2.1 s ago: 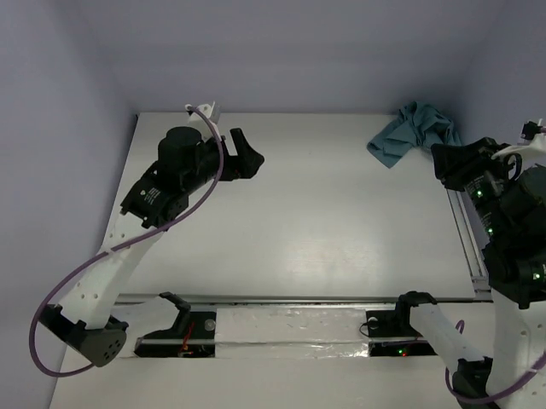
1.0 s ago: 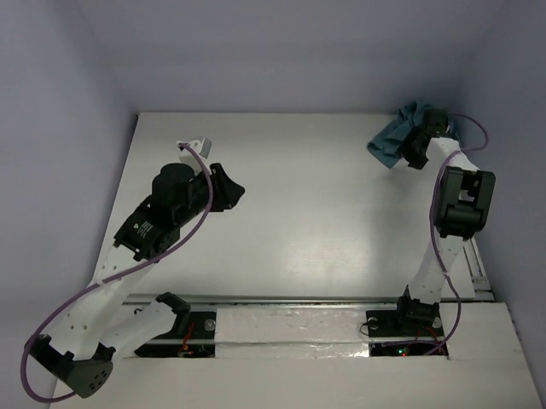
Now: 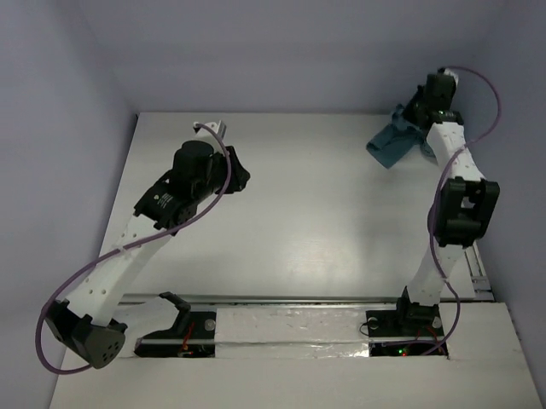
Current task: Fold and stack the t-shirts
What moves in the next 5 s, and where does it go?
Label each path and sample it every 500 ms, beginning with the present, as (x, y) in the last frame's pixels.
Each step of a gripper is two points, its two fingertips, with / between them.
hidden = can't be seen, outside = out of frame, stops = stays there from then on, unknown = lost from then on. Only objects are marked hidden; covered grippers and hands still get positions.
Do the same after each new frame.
teal t-shirt: (406, 136) (380, 92) (317, 230) (310, 226) (309, 228) (309, 228) (309, 226) (311, 219) (307, 203) (316, 145) (359, 117)
robot's left gripper: (240, 175)/(249, 174) (217, 148)/(229, 146) (210, 161)/(226, 158) (257, 201)/(259, 202) (250, 182)/(263, 181) (268, 174)/(281, 174) (281, 172)/(293, 172) (295, 156)/(303, 157) (296, 157)/(298, 158) (224, 62)/(227, 61) (194, 76)/(196, 75)
robot's right gripper: (405, 112)/(405, 112) outside (347, 50)/(347, 50) (355, 131)/(355, 131) (300, 207)/(317, 209) (299, 197)/(312, 201) (337, 180)/(337, 180) (373, 189)/(373, 189) (384, 172)/(384, 172) (444, 70)/(444, 70) outside

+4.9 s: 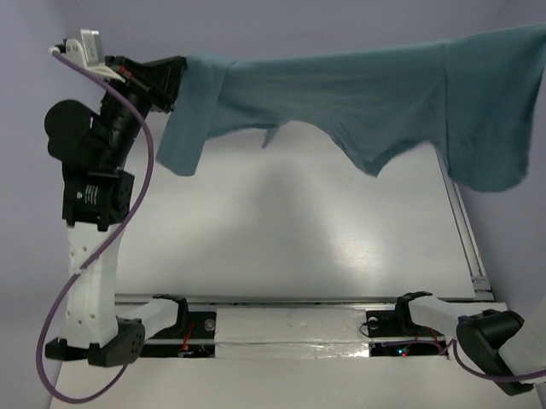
teal t-shirt: (371, 98) (327, 169) (303, 177) stops
robot's left gripper: (182, 55)/(185, 55) (234, 136)/(236, 136) (209, 132)/(225, 127) (233, 191)/(238, 189) (241, 190)/(247, 186) (235, 193)/(244, 187) (240, 193)/(246, 188) (240, 187)/(247, 181) (238, 187)/(244, 182) (242, 190)/(247, 185) (238, 184)/(240, 183)
robot's right gripper: outside (403, 35)/(403, 35) (363, 87)/(381, 95) (326, 187)/(326, 187) (339, 208)/(339, 208) (340, 211)/(340, 211) (339, 220)/(339, 220) (339, 221)/(339, 221) (339, 220)/(339, 220) (339, 220)/(339, 220) (332, 229)/(351, 236)

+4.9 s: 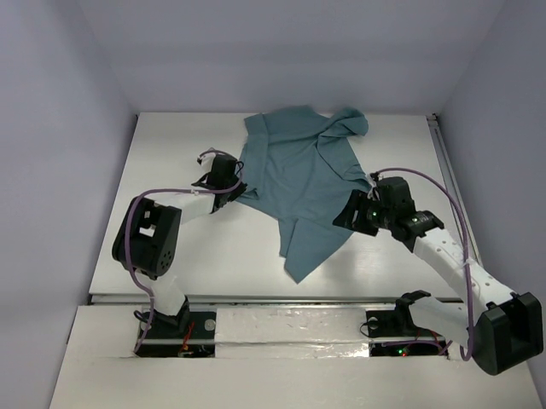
teal t-shirt: (303, 177) (299, 177) (299, 170) (297, 170) (296, 170) (296, 170) (321, 158) (420, 200) (435, 215) (419, 213) (386, 177)
robot's left gripper: (242, 188)/(243, 186) (203, 157)/(204, 155) (173, 164)/(175, 163) (171, 175)/(173, 174) (176, 170)/(178, 169) (176, 169)/(178, 168) (177, 135)/(180, 133) (85, 45)/(88, 44) (326, 208)/(338, 210) (352, 246)/(367, 253) (350, 259)/(352, 260)
robot's right gripper: (333, 222)/(347, 226) (340, 237)/(348, 242) (357, 173)/(376, 184) (368, 231)/(381, 239) (373, 235)/(382, 241) (373, 229)/(374, 230) (401, 170)/(401, 170) outside (423, 90)/(423, 90) (443, 60)/(443, 60) (445, 65)/(445, 65)

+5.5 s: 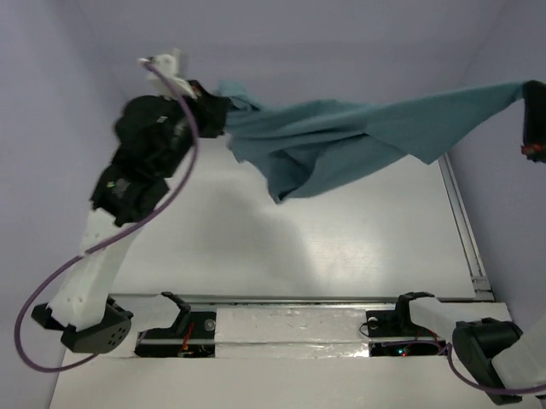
teal t-shirt: (350, 135) (304, 175) (295, 187) (295, 190) (295, 191) (295, 190) (301, 187) (293, 173) (298, 133) (296, 165) (286, 100)
robot's left gripper: (230, 99)/(233, 99) (216, 73)/(218, 73) (228, 156)/(249, 157) (250, 222)/(253, 221) (263, 250)/(276, 243) (267, 245)/(271, 243) (251, 140)/(254, 139) (205, 64)/(208, 62) (91, 27)/(94, 24) (152, 32)/(155, 30) (170, 35)/(172, 33)
robot's right gripper: (538, 71)/(538, 71) (445, 71)/(445, 71) (402, 122)/(402, 122) (408, 122)/(408, 122) (405, 132)/(405, 132) (406, 131)/(406, 131) (416, 124)/(416, 124) (439, 89)/(439, 89) outside outside (423, 13)/(423, 13)

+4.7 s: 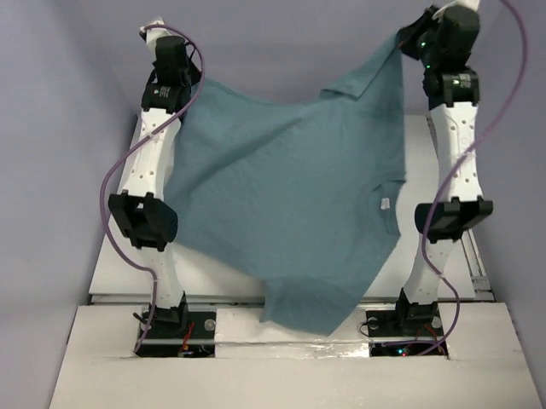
teal t-shirt: (294, 186) (280, 43) (282, 109) (280, 187) (275, 193) (273, 188) (272, 187) (272, 187) (271, 183) (271, 183) (276, 183)
robot's left gripper: (187, 67)/(189, 66) outside (164, 141)/(166, 140) (177, 218)/(178, 216) (161, 223)/(163, 221) (161, 221)/(163, 220) (151, 217)/(170, 197) (162, 224)/(176, 212) (165, 199)/(175, 189) (138, 211)/(159, 190) (157, 244)/(174, 224)
robot's right gripper: (407, 26)/(407, 26) outside (401, 158)/(401, 158) (379, 239)/(379, 239) (376, 201)/(376, 201) (362, 172)/(362, 172) (347, 161)/(362, 169) (367, 200)/(378, 209) (365, 205)/(365, 205) (362, 202)/(372, 211) (370, 211)/(370, 211)

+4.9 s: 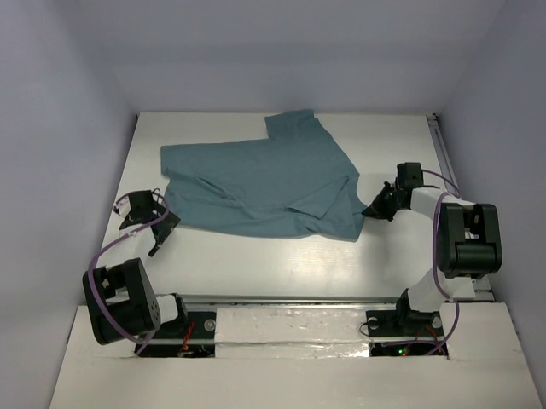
teal t-shirt: (272, 182) (293, 185) (293, 185) (293, 185) (292, 185) (291, 185) (290, 185) stops
robot's left gripper: (156, 245)/(173, 225) (161, 243)/(175, 223) (177, 238)/(191, 223) (183, 237)/(185, 235) (180, 236)/(182, 234) (174, 233)/(176, 231) (173, 233)/(174, 232) (169, 230)/(171, 228) (168, 229)/(170, 227) stops
robot's right gripper: (365, 213)/(365, 213) (390, 202)/(401, 214) (362, 200)/(363, 201) (350, 211)/(356, 215) (349, 215)/(349, 215) (340, 188)/(340, 188) (317, 169)/(326, 172) (378, 201)/(380, 202) (373, 226)/(380, 230) (379, 224)/(379, 224) (380, 216)/(394, 225)

